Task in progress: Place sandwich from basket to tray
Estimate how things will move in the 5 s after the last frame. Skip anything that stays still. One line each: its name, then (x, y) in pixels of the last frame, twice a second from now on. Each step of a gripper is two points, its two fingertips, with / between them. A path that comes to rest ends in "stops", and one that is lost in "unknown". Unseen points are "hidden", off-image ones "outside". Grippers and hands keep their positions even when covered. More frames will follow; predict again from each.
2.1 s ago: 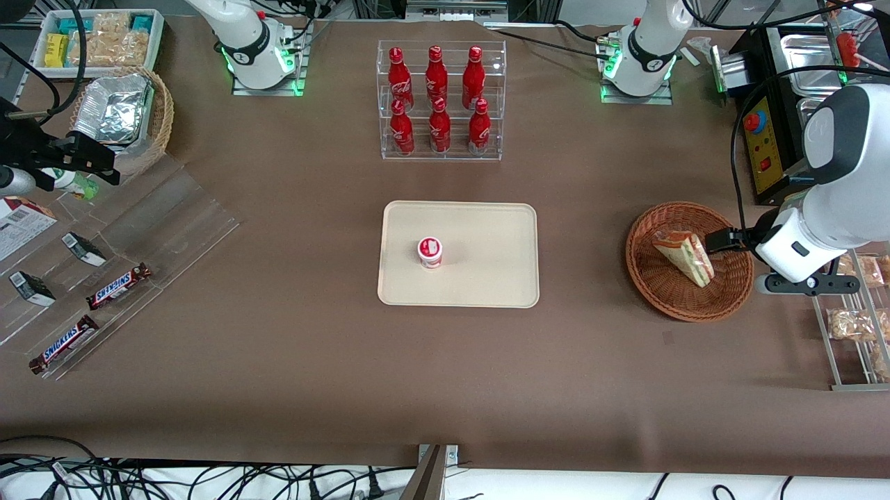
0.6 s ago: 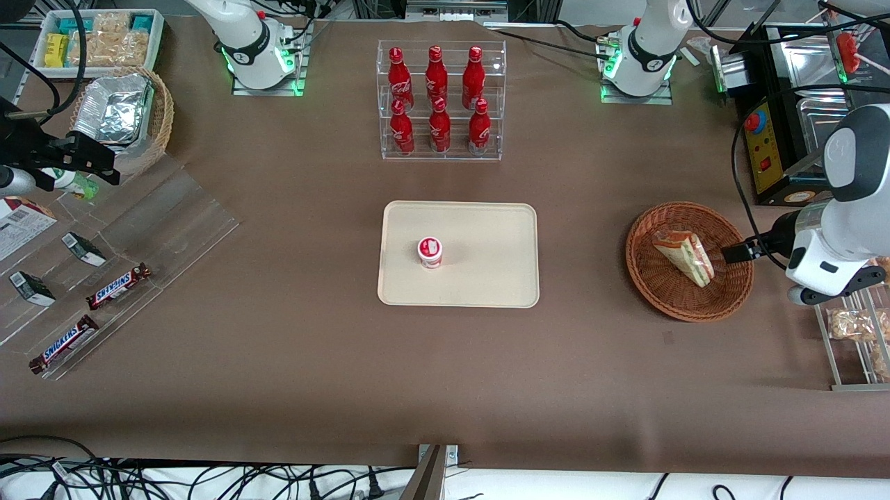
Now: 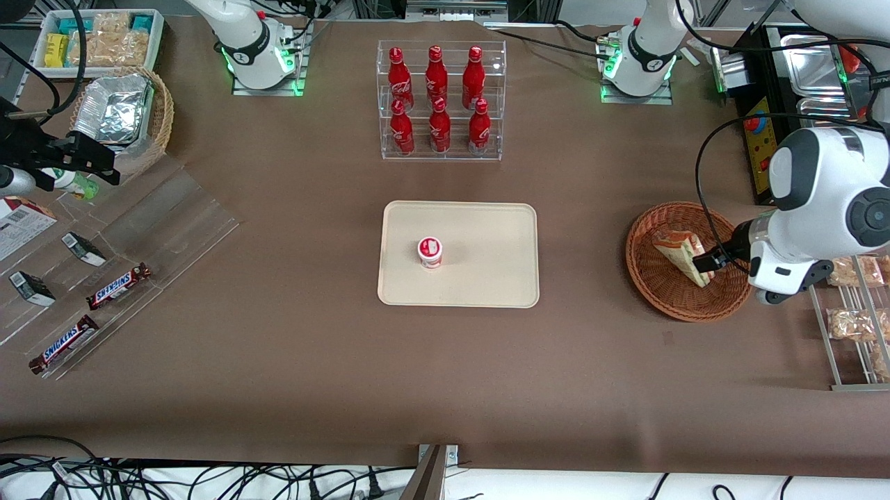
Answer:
wrapped triangular sandwich: (686, 257) (686, 257) (686, 257) (686, 257) (686, 257) (687, 257) (693, 256) (681, 253) (632, 246) (583, 240) (541, 237)
gripper: (697, 261)/(733, 240) (682, 249)/(715, 229) (678, 248)/(709, 227) (672, 248)/(702, 227) (668, 252)/(695, 233) (674, 249)/(690, 239) (678, 250)/(692, 241) (690, 239)/(707, 232) (651, 227)/(670, 223) (582, 209)/(601, 209) (519, 208)/(538, 209)

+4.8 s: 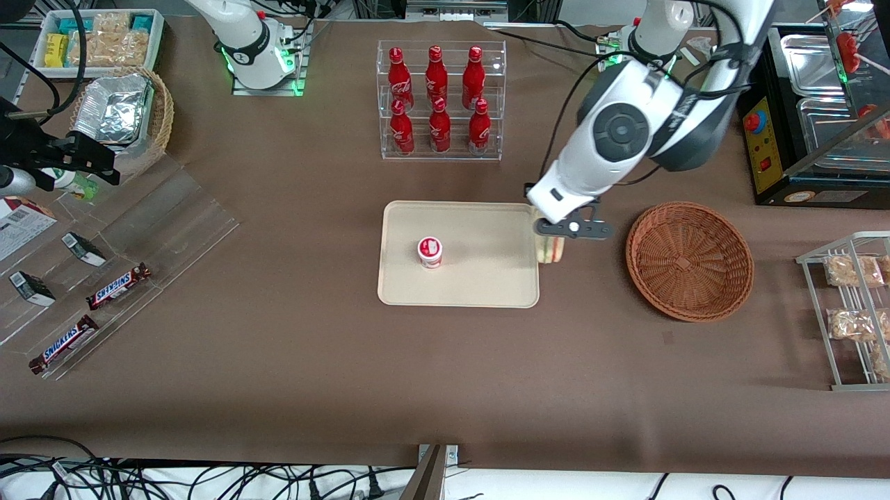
wrapped triangular sandwich: (549, 235) (522, 241) (501, 246) stops
gripper: (539, 206)/(558, 208) (499, 216)/(516, 216) (492, 227)/(508, 227) (488, 229)/(504, 229) (486, 229)/(503, 229) (486, 229)/(503, 229) (479, 229)/(509, 228) (479, 232)/(517, 228) (502, 243)/(543, 233) (536, 255)/(579, 241) (592, 254)/(639, 245)

